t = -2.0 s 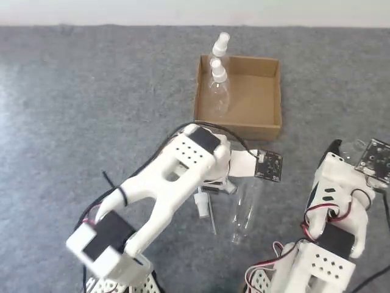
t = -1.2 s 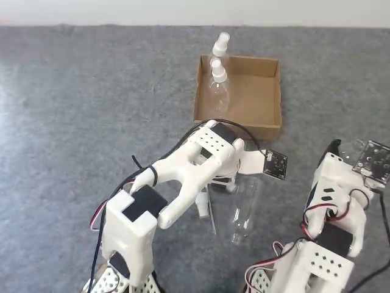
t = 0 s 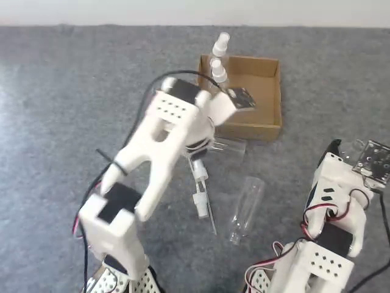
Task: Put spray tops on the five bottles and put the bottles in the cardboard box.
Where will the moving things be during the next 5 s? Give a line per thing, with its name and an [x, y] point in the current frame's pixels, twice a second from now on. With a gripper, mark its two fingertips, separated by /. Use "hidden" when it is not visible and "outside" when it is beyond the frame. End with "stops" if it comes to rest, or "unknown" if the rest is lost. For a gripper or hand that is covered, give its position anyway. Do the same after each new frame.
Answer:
white spray top with tube: hidden [108, 175] [91, 189] [95, 193] [99, 197] [100, 195] [101, 193] [101, 193] [99, 191] [89, 180] [79, 170]
clear plastic bottle: [349, 157] [348, 157] [336, 155] [336, 155] [336, 155] [334, 155] stops
left gripper: [178, 150]/[185, 156] [117, 161]/[127, 166] [93, 178]/[104, 183] [95, 181]/[108, 188] [97, 185]/[112, 193] [97, 184]/[112, 191] [97, 183]/[112, 190] [99, 186]/[115, 197] [96, 185]/[110, 194] [88, 173]/[102, 180] [81, 159]/[96, 164]
right gripper: [339, 140]/[367, 150] [338, 139]/[366, 149] [326, 139]/[354, 146] [326, 139]/[354, 146] [326, 139]/[354, 146] [324, 139]/[353, 146] stops

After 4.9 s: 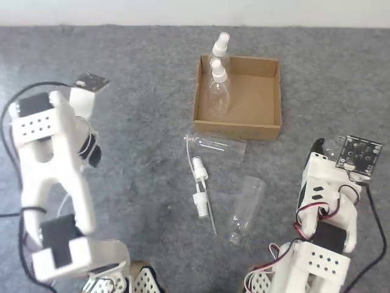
white spray top with tube: [77, 173] [85, 158] [93, 142] [115, 131] [130, 114] [142, 106] [142, 102] [162, 107] [182, 115] [194, 120] [191, 120]
clear plastic bottle: [333, 154] [327, 155] [321, 156] [304, 155] [285, 154] [254, 156] [219, 159] [214, 162] stops
left gripper: [80, 161]/[94, 167] [85, 149]/[101, 153] [89, 137]/[107, 140] [106, 129]/[126, 129] [120, 110]/[146, 109] [129, 100]/[158, 98] [129, 94]/[159, 91] [148, 99]/[181, 100] [170, 102]/[201, 109] [183, 106]/[214, 116] [179, 107]/[210, 116]
right gripper: [323, 138]/[351, 146] [315, 139]/[344, 146] [307, 141]/[337, 146] [288, 140]/[318, 142] [268, 142]/[297, 139] [235, 148]/[263, 139] [200, 153]/[223, 136] [194, 158]/[215, 141] stops

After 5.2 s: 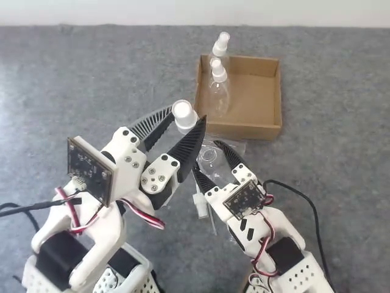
white spray top with tube: [187, 119] [197, 121] [204, 127] [211, 132] [214, 136] [216, 139] [217, 144] [215, 144] [214, 143] [214, 142] [218, 142]
clear plastic bottle: [213, 162] [214, 164] [215, 164] [215, 164] [218, 161] [220, 161] [221, 160] [221, 160] [221, 159] [222, 159] [225, 159]
left gripper: [175, 106]/[206, 115] [186, 108]/[217, 118] [195, 115]/[222, 126] [204, 123]/[227, 133] [207, 128]/[229, 139] [210, 132]/[231, 142] [211, 134]/[235, 150] [206, 130]/[232, 146] [205, 128]/[227, 140] [210, 131]/[226, 139] [206, 130]/[227, 140]
right gripper: [193, 159]/[214, 141] [194, 160]/[215, 142] [195, 160]/[216, 142] [196, 160]/[216, 142] [198, 157]/[222, 140] [200, 156]/[224, 139] [202, 155]/[226, 138] [202, 155]/[226, 138] [202, 155]/[227, 138] [203, 154]/[227, 137] [206, 154]/[231, 136]

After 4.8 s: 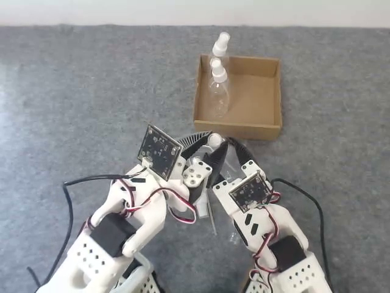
white spray top with tube: [216, 143] [223, 140] [231, 138] [239, 136] [245, 128] [250, 120] [249, 113] [251, 118] [257, 136] [271, 132] [277, 123]
clear plastic bottle: [222, 159] [230, 158] [237, 156] [243, 155] [246, 148] [249, 141] [246, 136] [242, 137] [237, 132] [249, 127] [256, 119]
left gripper: [212, 132]/[228, 141] [198, 126]/[227, 139] [184, 128]/[217, 141] [171, 134]/[202, 147] [177, 139]/[209, 154] [185, 145]/[219, 162] [197, 156]/[230, 176] [200, 146]/[231, 167] [188, 135]/[222, 153] [166, 131]/[202, 142] [118, 110]/[151, 108]
right gripper: [204, 154]/[228, 137] [210, 152]/[235, 135] [217, 149]/[242, 134] [224, 145]/[250, 133] [227, 134]/[257, 123] [228, 125]/[263, 115] [226, 119]/[260, 110] [225, 121]/[257, 114] [226, 123]/[251, 113] [241, 116]/[267, 109] [247, 107]/[274, 100]

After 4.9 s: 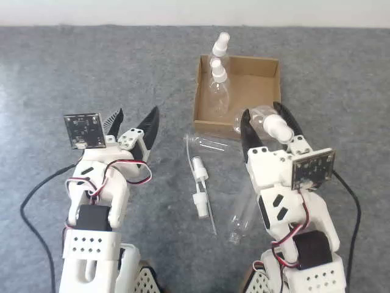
white spray top with tube: [277, 128] [274, 106] [278, 85] [274, 72] [269, 62] [263, 51] [261, 51] stops
clear plastic bottle: [255, 121] [257, 109] [263, 93] [261, 83] [258, 75] [255, 67] stops
left gripper: [121, 108]/[157, 106] [105, 120]/[129, 115] [96, 124]/[119, 118] stops
right gripper: [247, 109]/[274, 102] [249, 96]/[275, 93] [254, 81]/[280, 79] [252, 71]/[278, 70] [248, 63]/[274, 62] [244, 55]/[269, 54] [243, 56]/[268, 54] stops

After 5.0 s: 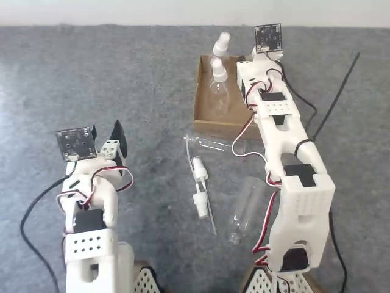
left gripper: [94, 125]/[118, 120] [94, 125]/[118, 120] [94, 125]/[118, 120] [94, 125]/[118, 120] [94, 125]/[118, 120] [94, 125]/[118, 120] [94, 125]/[118, 120] [94, 125]/[118, 120] [94, 124]/[117, 119] [85, 126]/[108, 120] [80, 124]/[104, 117]
right gripper: [240, 56]/[267, 55] [240, 57]/[268, 56] [240, 60]/[273, 59] [239, 64]/[273, 61] [239, 67]/[274, 62] [239, 69]/[274, 63] [239, 68]/[273, 65] [253, 71]/[286, 69] [262, 78]/[294, 75] [252, 96]/[285, 92] [222, 128]/[251, 116]

